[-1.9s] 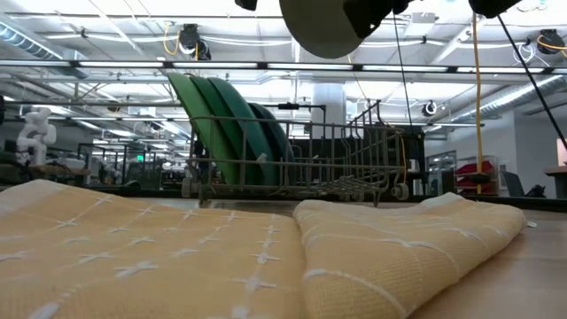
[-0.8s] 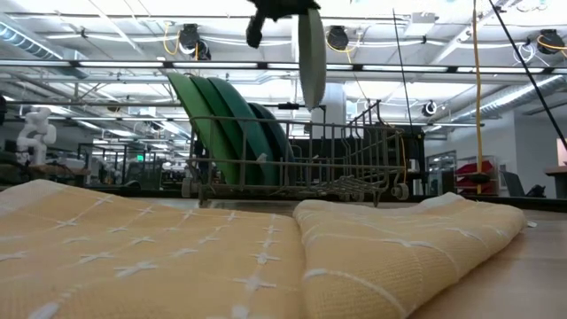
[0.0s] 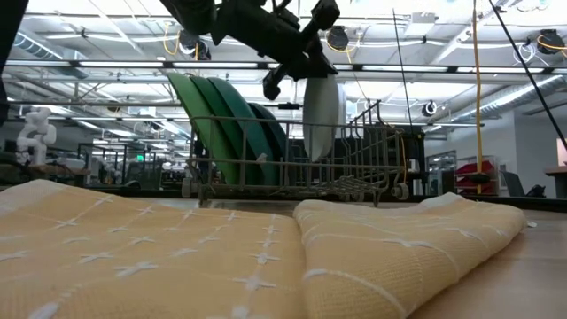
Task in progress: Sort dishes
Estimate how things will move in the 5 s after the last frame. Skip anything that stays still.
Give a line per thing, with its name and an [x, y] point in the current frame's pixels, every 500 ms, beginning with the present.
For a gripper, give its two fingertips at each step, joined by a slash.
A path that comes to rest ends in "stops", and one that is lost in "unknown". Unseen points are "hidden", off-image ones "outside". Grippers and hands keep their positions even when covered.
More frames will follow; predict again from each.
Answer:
small white plate: [320, 116] [315, 122] [311, 129] [310, 129] [308, 126] [308, 121] [306, 123] [305, 127] [310, 128] [321, 124] [324, 125]
gray wire dish rack: [297, 158] [297, 158] [297, 158] [297, 158] [297, 158] [297, 158] [297, 158] [297, 158] [301, 158] [307, 158] [311, 158]
robot's left gripper: [334, 71]/[335, 71] [333, 82]/[333, 82] [329, 90]/[329, 89] [329, 94]/[329, 93] [326, 97]/[336, 88] [330, 94]/[341, 84] [326, 104]/[342, 92] [327, 103]/[340, 94] [333, 99]/[334, 98] [341, 94]/[342, 93] [336, 101]/[336, 100]
robot's right gripper: outside outside [354, 7]/outside [354, 26]/[367, 21] [357, 46]/[367, 41] [355, 58]/[364, 54] [343, 73]/[351, 70] [339, 86]/[347, 82] stops

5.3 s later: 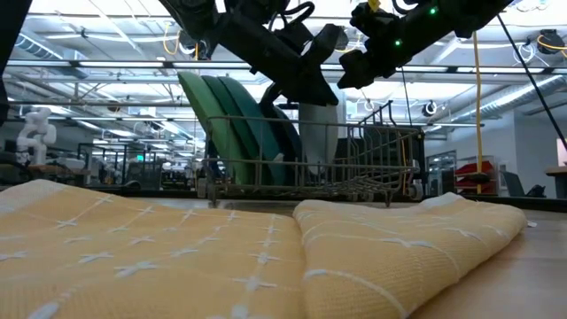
small white plate: [318, 131] [315, 138] [316, 138] [317, 138] [320, 137] [322, 130] [315, 138] [313, 141] [312, 141] [302, 147] [299, 149]
robot's left gripper: [335, 102]/[335, 102] [330, 109]/[332, 107] [329, 109]/[335, 105] [331, 106]/[339, 100] [336, 102]/[337, 102] [341, 93]/[341, 92] [330, 107]/[331, 106] [324, 113]/[331, 109] [318, 115]/[336, 105] [308, 74]/[325, 61] outside
robot's right gripper: [338, 85]/[347, 81] [337, 85]/[345, 81] [337, 85]/[345, 81] [337, 85]/[345, 81] [337, 85]/[345, 81] [337, 85]/[345, 82] [337, 86]/[345, 82] [337, 86]/[345, 82] [336, 87]/[344, 83] [324, 80]/[330, 79] [312, 55]/[314, 59]

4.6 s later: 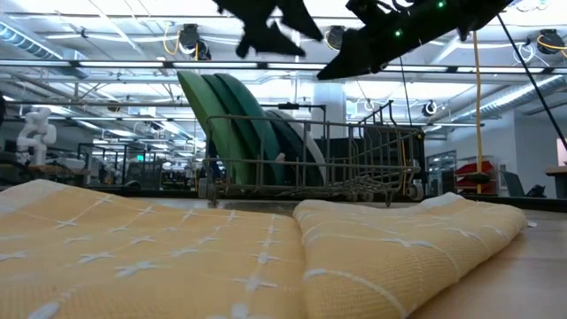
robot's left gripper: [306, 56]/[322, 41] outside [205, 1]/[205, 0] [193, 37]/[193, 37] [174, 55]/[174, 55] [162, 74]/[162, 74] [150, 76]/[150, 76] [142, 74]/[142, 74] [141, 75]/[141, 75] [138, 88]/[138, 88] [139, 88]/[139, 88]
robot's right gripper: [319, 77]/[325, 76] [315, 35]/[315, 41] outside [424, 18]/[424, 18] [438, 43]/[438, 43] [456, 45]/[456, 45] [462, 47]/[462, 47] [462, 51]/[462, 51] [464, 53]/[464, 53] [469, 49]/[469, 49] [467, 55]/[467, 55]

